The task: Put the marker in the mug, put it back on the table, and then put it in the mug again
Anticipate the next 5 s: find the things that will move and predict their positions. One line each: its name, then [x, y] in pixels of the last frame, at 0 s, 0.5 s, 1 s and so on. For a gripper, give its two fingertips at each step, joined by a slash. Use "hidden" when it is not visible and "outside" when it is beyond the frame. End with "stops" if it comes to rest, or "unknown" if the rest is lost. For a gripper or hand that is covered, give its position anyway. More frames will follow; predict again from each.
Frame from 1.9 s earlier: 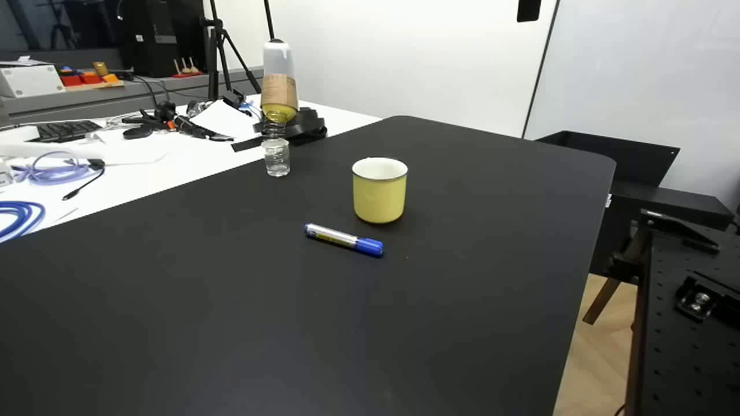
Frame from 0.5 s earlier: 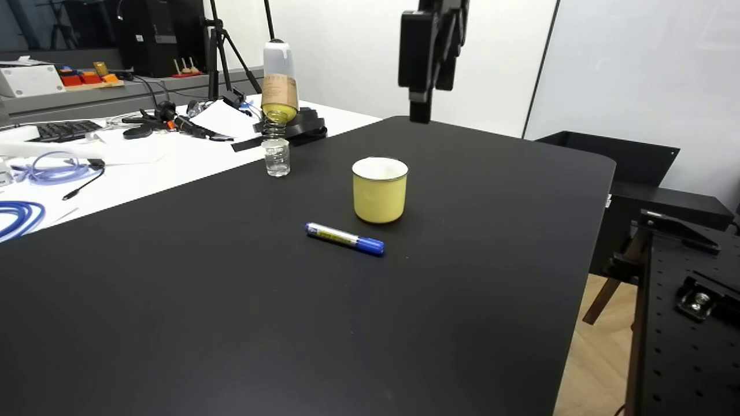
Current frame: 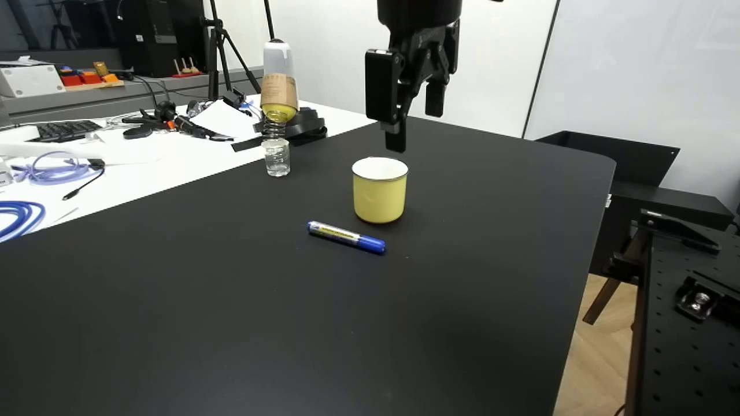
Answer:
blue-capped marker: [347, 237] [347, 237] [347, 237] [348, 236] [349, 235] [348, 235] [341, 209] [350, 130] [356, 89] [386, 120] [379, 148]
gripper: [431, 115]/[396, 148] [416, 165]/[385, 199] [378, 215]/[349, 251] [349, 217]/[321, 253] [354, 218]/[337, 242] [349, 233]/[344, 241] [343, 208]/[337, 215] [350, 128]/[342, 134] [358, 87]/[350, 93] [386, 120]/[378, 126] [378, 145]/[368, 150]

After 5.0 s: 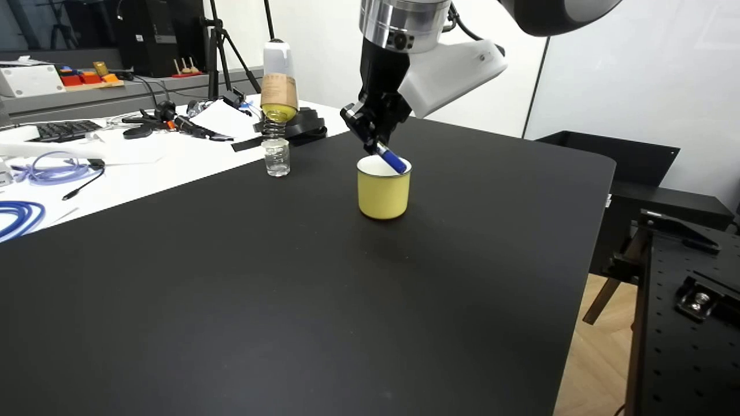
blue-capped marker: [379, 148] [372, 139] [370, 144] [357, 151] [342, 188] stops
gripper: [378, 145]/[368, 150] [370, 137]/[361, 142] [371, 141]/[362, 145] [361, 150]/[351, 156] [372, 147]/[342, 162] [372, 130]/[330, 148] [390, 158]/[346, 177] [387, 107]/[343, 121] [391, 105]/[351, 119] [379, 116]/[340, 128] [370, 153]/[333, 165]

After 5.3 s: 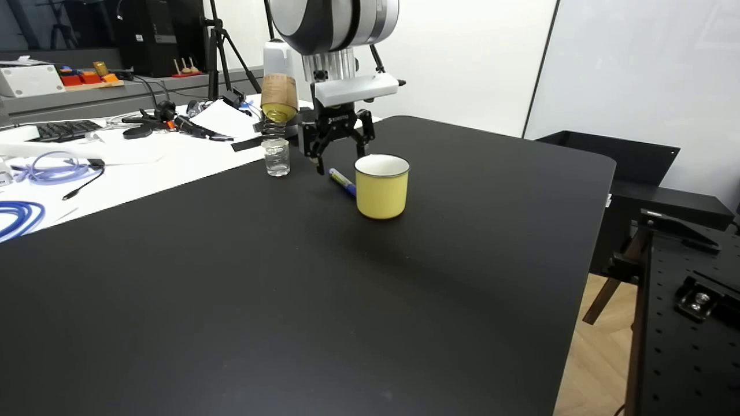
blue-capped marker: [348, 186] [348, 186] [348, 186] [339, 169] [342, 128] [356, 99] [382, 107] [404, 133] [410, 150] [401, 154] [389, 168]
gripper: [361, 163]/[324, 174] [352, 173]/[322, 183] [344, 178]/[332, 182] [338, 165]/[329, 168] [333, 130]/[324, 133] [347, 97]/[338, 102] [369, 119]/[361, 124] [392, 150]/[386, 155] [399, 168]/[393, 174] [386, 169]/[380, 174] [387, 164]/[371, 176]

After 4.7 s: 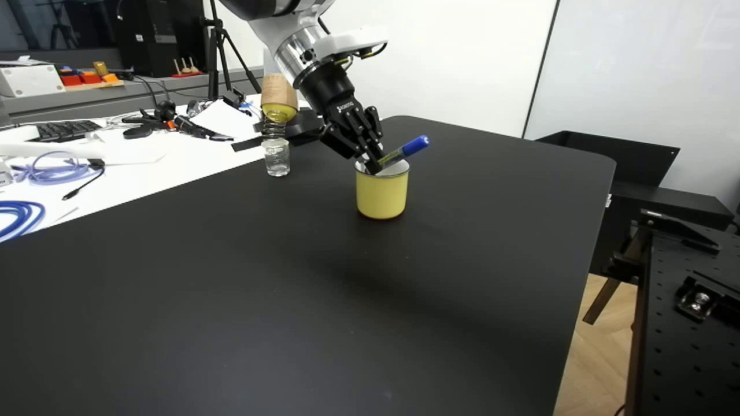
blue-capped marker: [397, 155] [385, 175] [381, 180] stops
gripper: [384, 169]/[378, 174] [387, 160]/[367, 175] [368, 124]/[340, 143] [357, 70]/[331, 90] [362, 83]/[337, 101] [350, 93]/[329, 119] [368, 114]/[351, 146] [413, 118]/[398, 150] [420, 152]/[405, 186] [417, 155]/[399, 187] [414, 149]/[395, 180]

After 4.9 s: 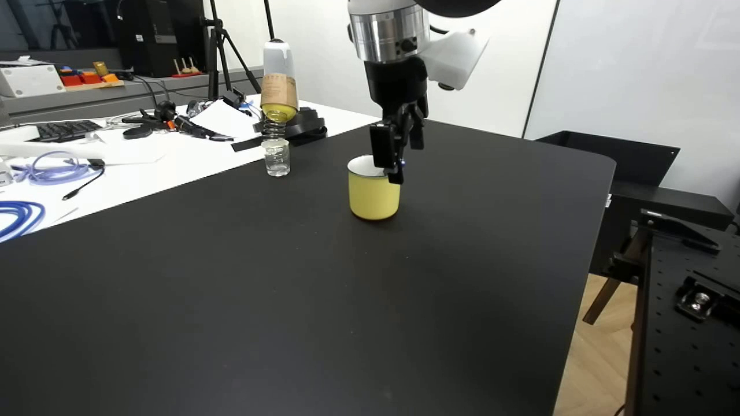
blue-capped marker: [380, 180] [380, 180] [381, 179] [380, 177] [376, 170] [364, 150] [343, 126] [335, 157] [353, 210] [381, 245] [380, 248]
gripper: [415, 149]/[396, 181] [405, 150]/[386, 182] [403, 153]/[386, 180] [405, 164]/[398, 176] [401, 160]/[397, 167] [398, 142]/[394, 149] [373, 105]/[368, 113] [365, 139]/[362, 147] [373, 184]/[370, 196] [404, 186]/[406, 216] [426, 179]/[437, 213]

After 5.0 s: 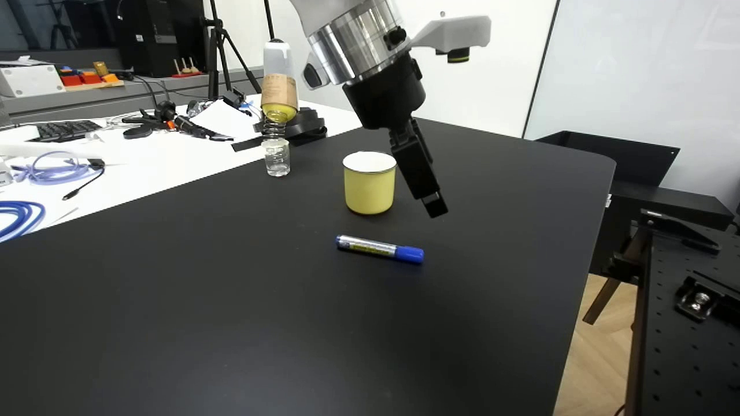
blue-capped marker: [380, 248] [381, 249] [382, 246] [380, 251] [378, 257] [371, 241] [354, 186] [336, 131] [336, 121] [344, 134] [353, 147]
gripper: [426, 179]/[437, 213] [392, 207]/[383, 245] [385, 206]/[375, 244] [373, 211]/[362, 250] [372, 244]/[361, 271] [357, 253]/[353, 261] [340, 211]/[335, 219] [317, 116]/[312, 124] [322, 114]/[316, 120] [324, 141]/[318, 148] [331, 138]/[323, 148]

